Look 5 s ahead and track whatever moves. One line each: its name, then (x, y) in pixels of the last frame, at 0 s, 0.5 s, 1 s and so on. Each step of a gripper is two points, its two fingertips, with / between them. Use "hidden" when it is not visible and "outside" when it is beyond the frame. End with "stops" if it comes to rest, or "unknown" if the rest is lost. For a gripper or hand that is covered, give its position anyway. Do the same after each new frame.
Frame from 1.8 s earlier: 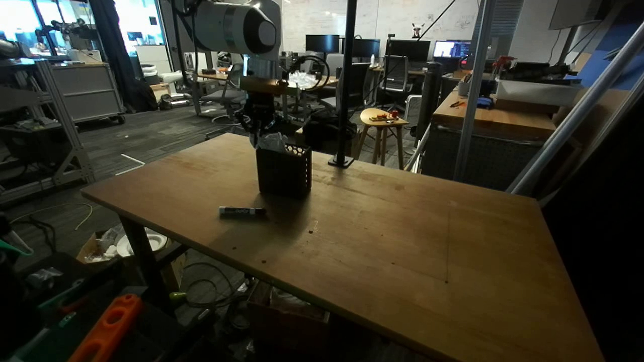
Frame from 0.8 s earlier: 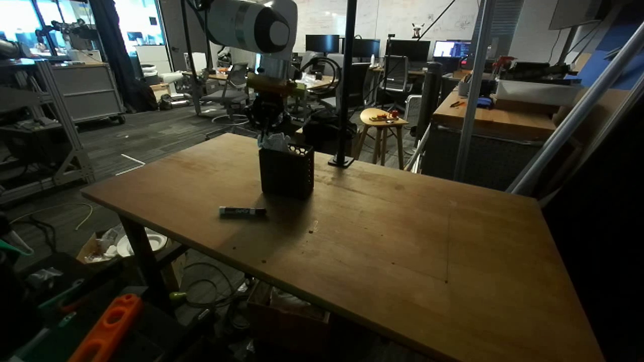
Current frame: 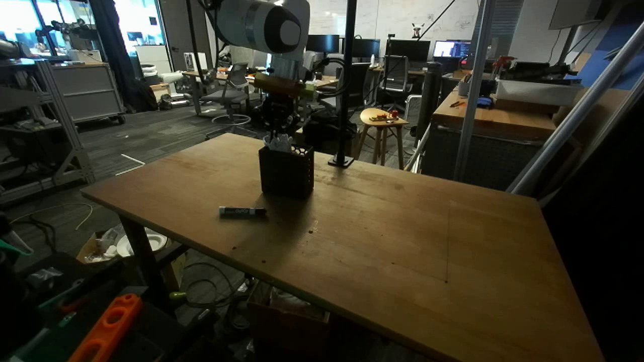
crumpled clear plastic bag: (279, 148) (281, 151) (280, 156) (278, 159) (275, 160) (272, 161) (268, 157) stops
gripper: (275, 146)/(272, 145) (277, 150)/(275, 150) (277, 158)/(275, 157) (273, 169)/(270, 168) (267, 172)/(265, 171) (268, 170)/(263, 168) (276, 152)/(254, 144) (274, 142)/(246, 133) (262, 142)/(252, 139) (265, 135)/(263, 135) (274, 127)/(271, 126)

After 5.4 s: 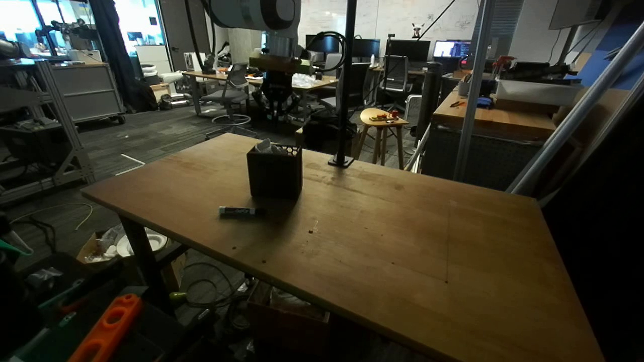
black perforated holder: (275, 172) (275, 172) (275, 172) (274, 172) (273, 172) (272, 172) (270, 171) (265, 172) (260, 171) (256, 169) (252, 168)
crumpled clear plastic bag: (268, 156) (268, 156) (268, 156) (267, 158) (266, 159) (264, 161) (262, 164) (256, 167) (251, 164) (246, 162) (240, 159)
gripper: (277, 129)/(274, 129) (275, 136)/(272, 136) (275, 142)/(272, 141) (278, 151)/(275, 151) (275, 162)/(272, 162) (267, 169)/(264, 169) (263, 173)/(260, 172) (257, 177)/(255, 176) (255, 176)/(252, 175) (244, 164)/(241, 163) (235, 137)/(232, 136)

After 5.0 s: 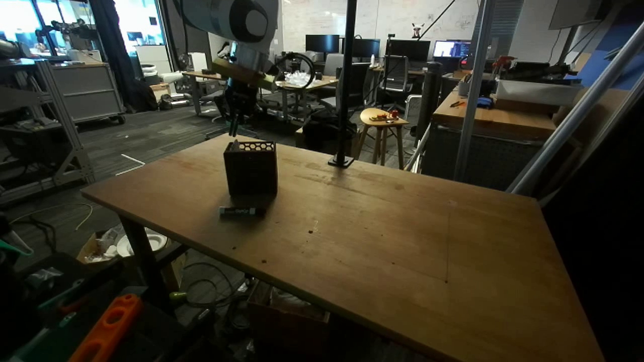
gripper: (235, 137)/(232, 136) (237, 110)/(234, 110) (230, 106)/(227, 106) (227, 107)/(224, 107) (234, 120)/(231, 120) (241, 134)/(238, 133) (241, 136)/(238, 135) (240, 138)/(237, 138) (238, 143)/(235, 142) stops

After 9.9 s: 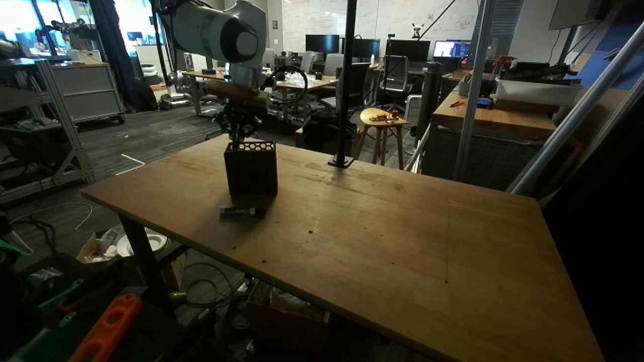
gripper: (238, 150)/(235, 149) (236, 155)/(233, 154) (235, 159)/(232, 158) (242, 165)/(240, 164) (248, 170)/(246, 169) (248, 174)/(245, 173) (248, 177)/(245, 177) (248, 178)/(246, 177) (247, 170)/(244, 169) (250, 143)/(247, 143) (279, 106)/(275, 105)

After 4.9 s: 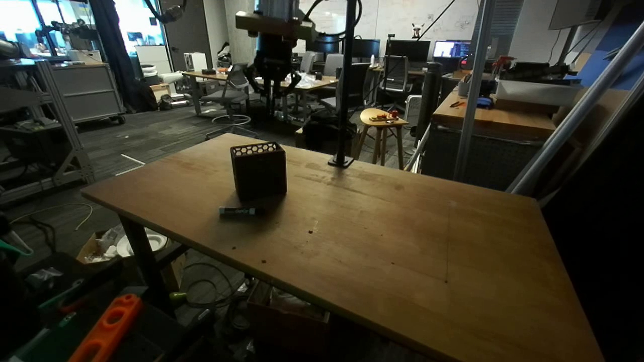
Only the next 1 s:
gripper: (273, 115)/(270, 115) (280, 89)/(276, 89) (277, 86)/(265, 84)

